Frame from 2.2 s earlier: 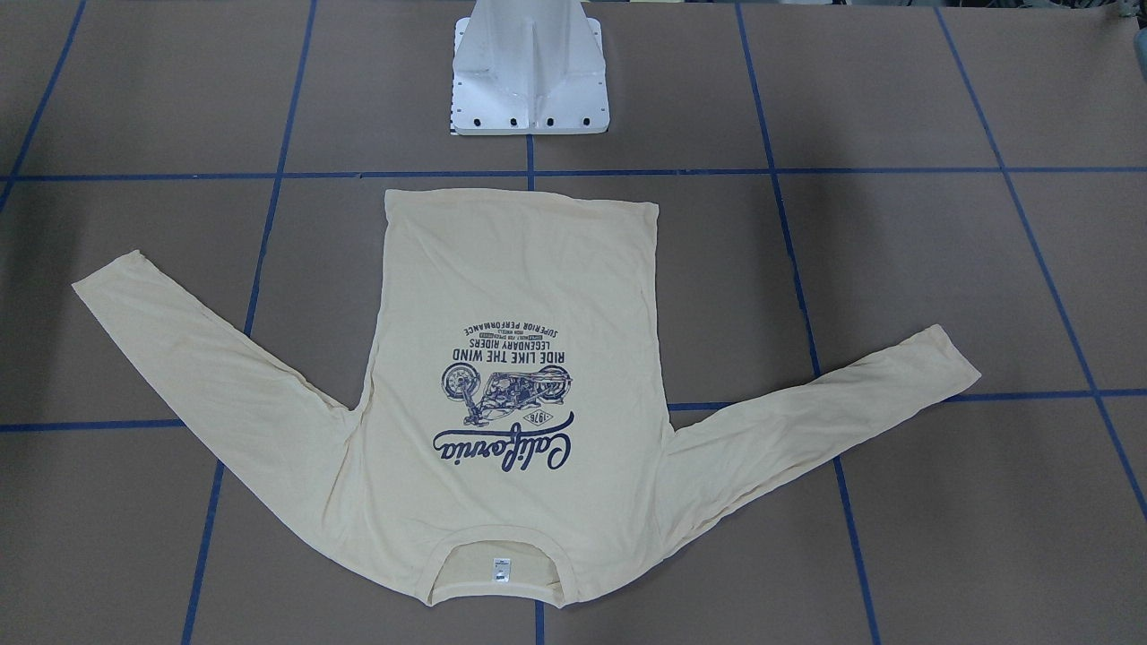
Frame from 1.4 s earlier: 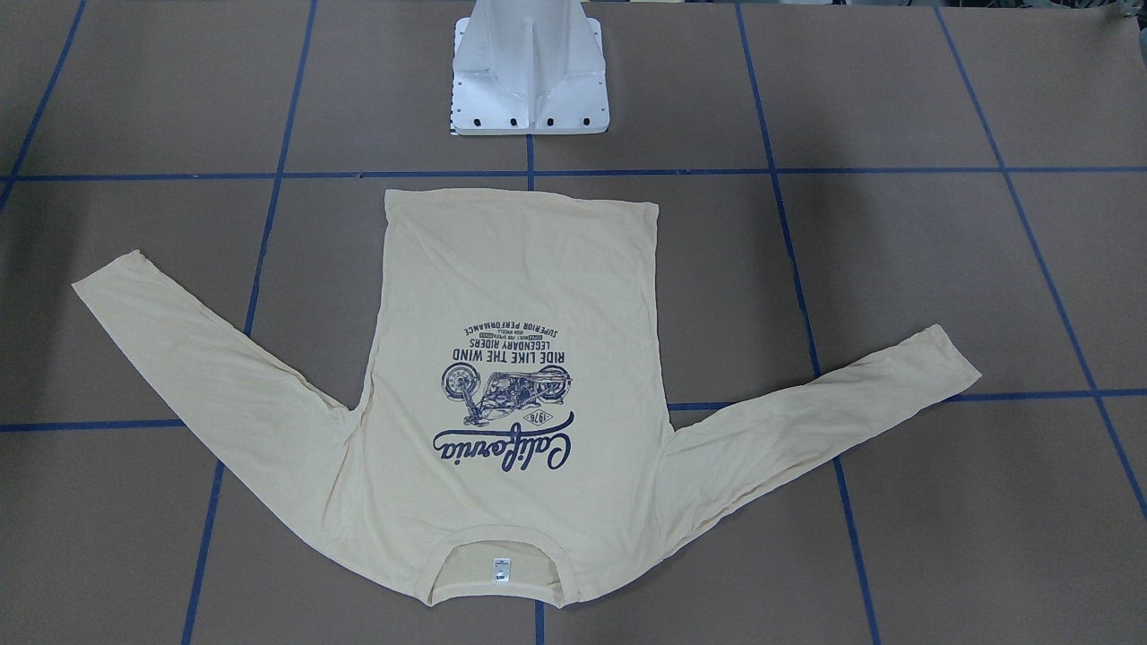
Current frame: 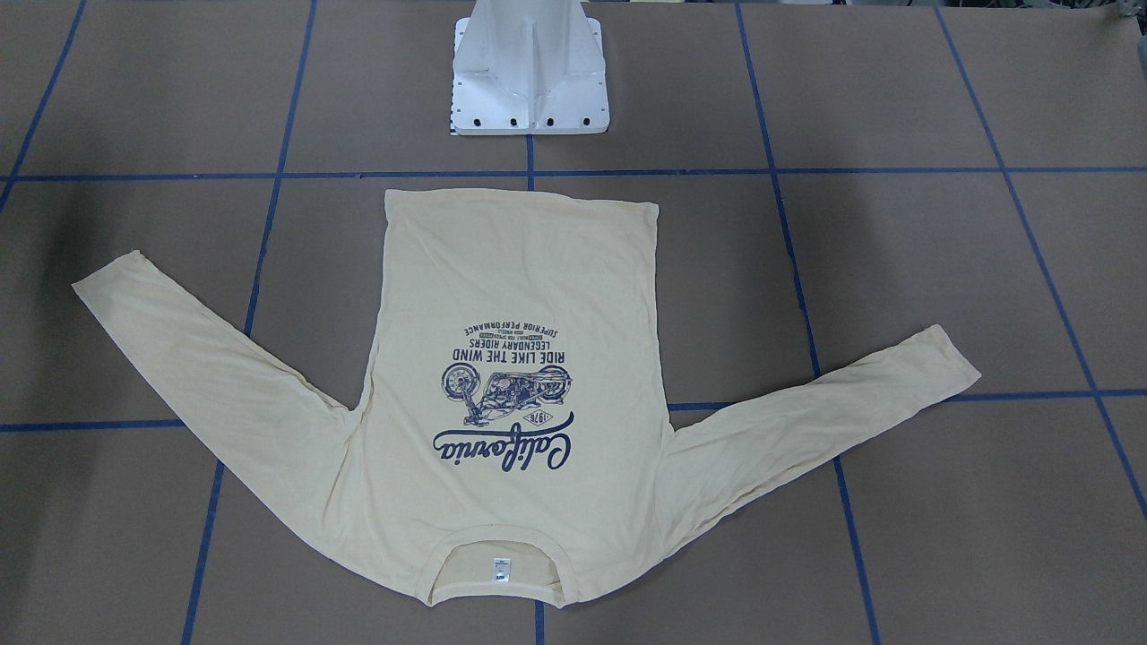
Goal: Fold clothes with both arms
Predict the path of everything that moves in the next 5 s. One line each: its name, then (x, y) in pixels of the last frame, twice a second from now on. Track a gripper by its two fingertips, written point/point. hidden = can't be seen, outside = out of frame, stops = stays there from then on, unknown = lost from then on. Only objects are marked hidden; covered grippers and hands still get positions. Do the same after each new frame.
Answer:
robot's left gripper: outside outside/(1131, 267) stops
robot's right gripper: outside (74, 300)/(16, 305) (121, 296)/(60, 300) (120, 266)/(59, 270) (135, 266)/(75, 270) (136, 272)/(75, 275) (134, 280)/(89, 282) (135, 280)/(109, 282) (136, 276)/(134, 277) (183, 298)/(181, 299) (284, 335)/(282, 335)

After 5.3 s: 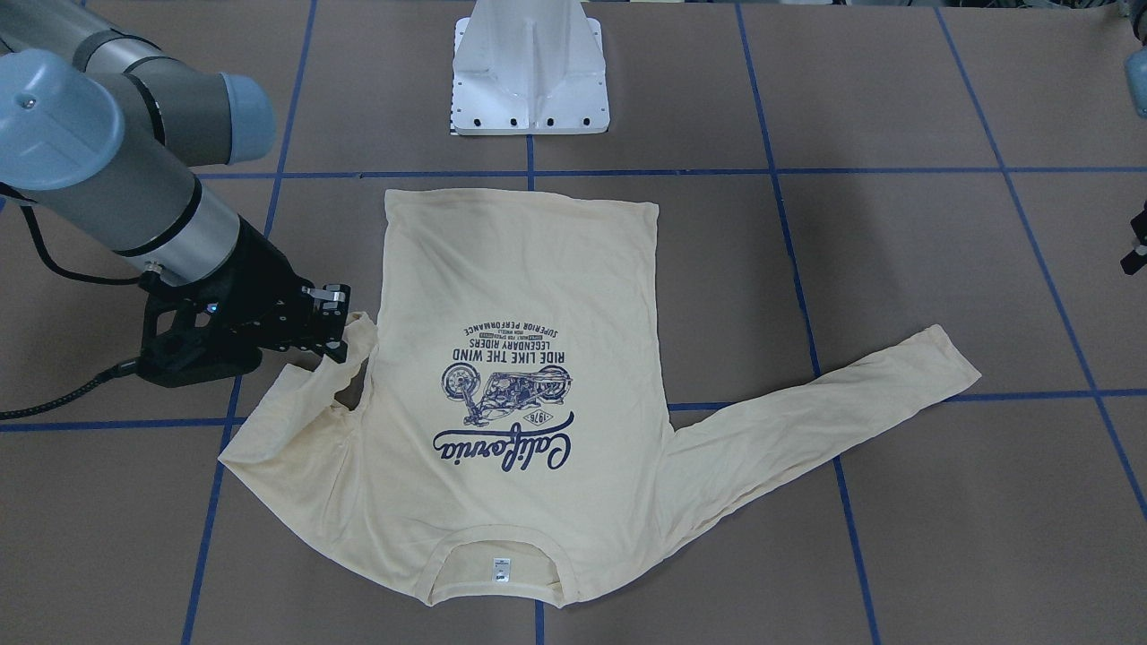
robot's left gripper: outside/(1126, 271) outside/(1127, 275) outside/(1128, 282) outside/(1132, 294) outside/(1132, 296) outside/(1133, 296) outside/(1128, 298) (1107, 334)/(1040, 321) (1025, 350)/(963, 347) (992, 353)/(934, 355) (987, 359)/(937, 361)
robot's right gripper: (345, 356)/(342, 357) (456, 383)/(453, 383) (518, 395)/(516, 395) (538, 424)/(536, 425) (582, 427)/(558, 433) (631, 431)/(555, 439) (617, 434)/(542, 439) (570, 437)/(490, 440) (424, 406)/(343, 414) (340, 372)/(254, 383) (330, 367)/(244, 378)

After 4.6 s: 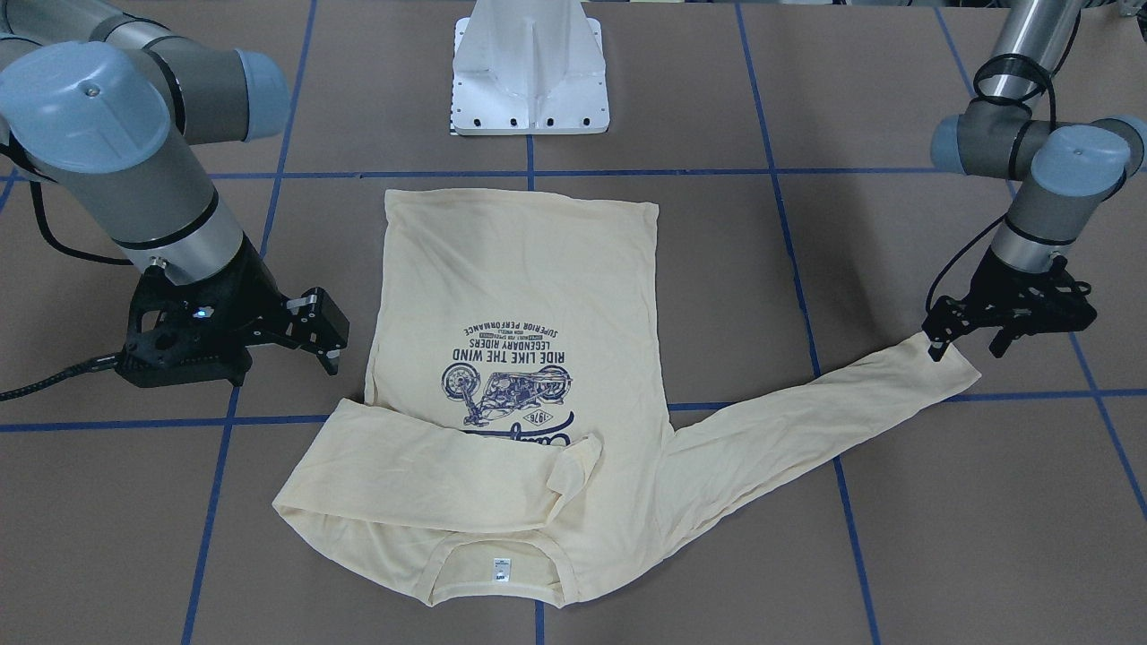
cream long-sleeve printed shirt: (547, 419) (547, 419) (547, 419) (547, 419) (546, 419) (545, 419) (543, 419) (534, 419) (523, 418) (513, 417) (509, 416)
robot's left gripper: (990, 355)/(933, 358) (987, 359)/(937, 361) (977, 361)/(933, 363) (971, 361)/(931, 363) (966, 362)/(938, 363) (950, 360)/(939, 360) (921, 344)/(919, 344) (896, 355)/(894, 354) (784, 384)/(783, 384) (640, 376)/(637, 376) (510, 376)/(507, 376)
robot's right gripper: (333, 369)/(248, 380) (330, 367)/(245, 378) (330, 367)/(244, 378) (330, 367)/(244, 378) (333, 364)/(246, 376) (331, 365)/(245, 376) (321, 368)/(234, 379) (260, 376)/(173, 382) (176, 379)/(83, 383) (121, 379)/(24, 386) (112, 383)/(15, 390)

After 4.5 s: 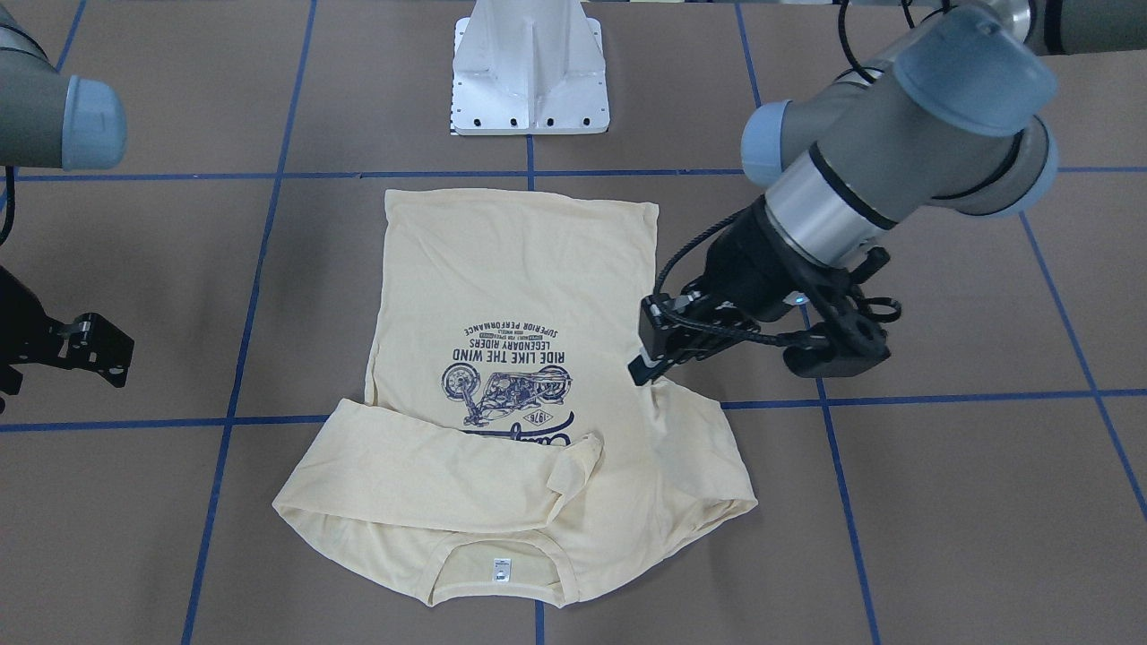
robot's left gripper: (644, 377)/(642, 377) (512, 376)/(509, 376) (479, 391)/(477, 391) (459, 389)/(457, 389) (433, 370)/(428, 369) (424, 365)/(366, 350) (436, 362)/(371, 343) (504, 313)/(441, 295) (578, 268)/(512, 252) (649, 242)/(587, 226) (662, 230)/(601, 214)
robot's right gripper: (121, 379)/(24, 386) (112, 383)/(15, 389) (111, 386)/(15, 392) (115, 389)/(19, 395) (117, 391)/(21, 397) (117, 393)/(22, 399) (122, 388)/(27, 394) (172, 336)/(86, 341) (288, 280)/(219, 284) (388, 236)/(330, 239) (428, 207)/(373, 210)

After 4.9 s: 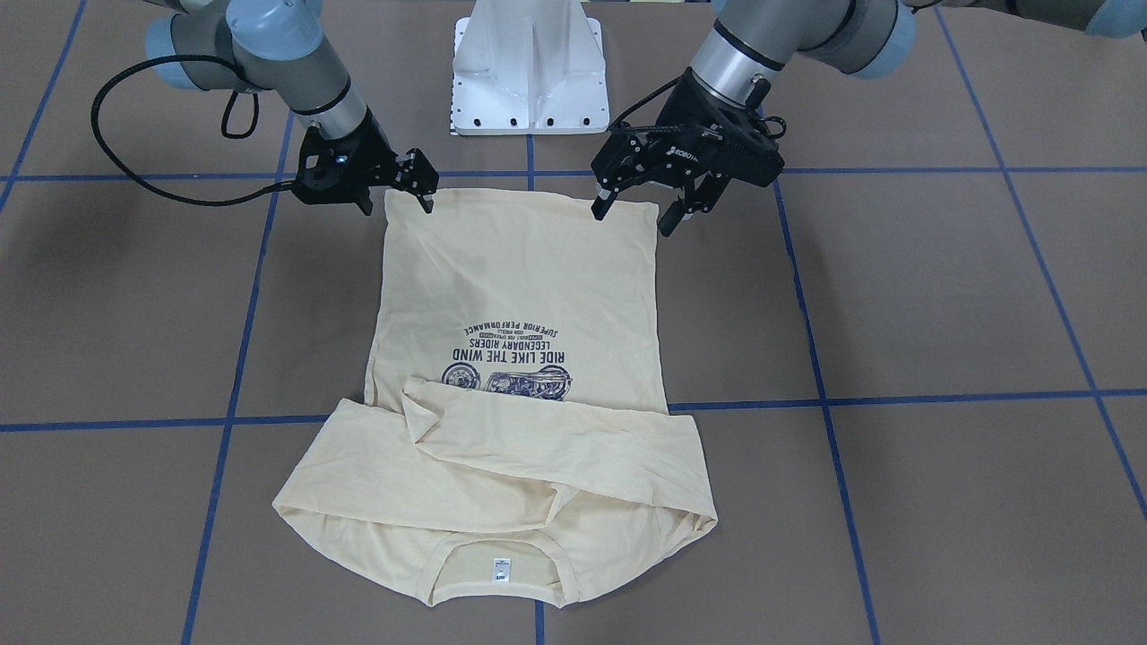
robot's left gripper: (660, 233)/(598, 217) (663, 226)/(602, 208) (665, 228)/(604, 211) (666, 229)/(605, 213) (666, 229)/(605, 213) (666, 230)/(605, 214) (673, 234)/(613, 219) (674, 224)/(617, 218) (670, 208)/(616, 209) (674, 214)/(625, 217) (676, 215)/(631, 219)
robot's right gripper: (428, 211)/(372, 213) (421, 202)/(367, 203) (424, 195)/(371, 196) (420, 198)/(375, 199) (415, 200)/(380, 200) (406, 190)/(391, 190) (399, 187)/(399, 187) (398, 191)/(397, 191) stops

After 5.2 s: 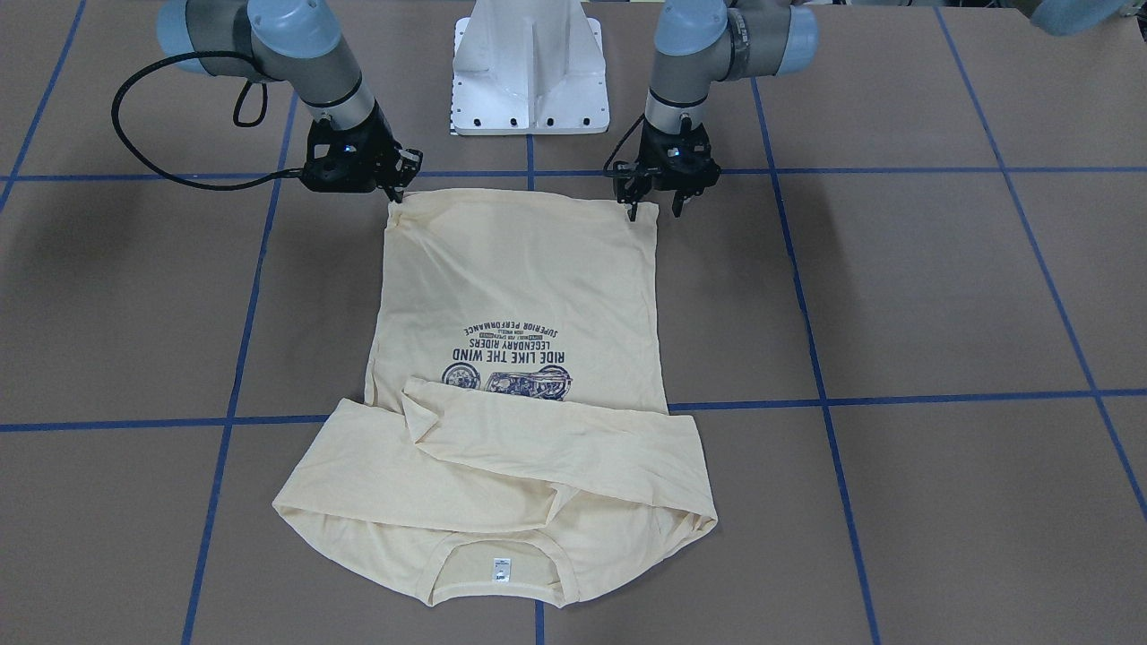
cream long-sleeve printed shirt: (507, 416) (507, 416) (507, 416) (507, 416) (507, 416) (507, 415) (506, 413) (506, 411) (509, 378) (515, 332) (517, 333)
robot's left gripper: (674, 215)/(632, 218) (670, 214)/(633, 217) (668, 213)/(630, 215) (666, 212)/(631, 214) (660, 211)/(637, 213) (649, 210)/(642, 210) (635, 201)/(634, 201) (639, 193)/(638, 193) (638, 144)/(637, 144) (635, 111)/(634, 111) (634, 132)/(633, 132)
robot's right gripper: (399, 200)/(399, 200) (398, 200)/(398, 200) (397, 201)/(397, 201) (396, 201)/(395, 201) (395, 201)/(395, 201) (395, 202)/(394, 202) (392, 204)/(392, 204) (387, 194)/(386, 194) (364, 147)/(364, 147) (369, 115)/(368, 115) (370, 154)/(370, 154)

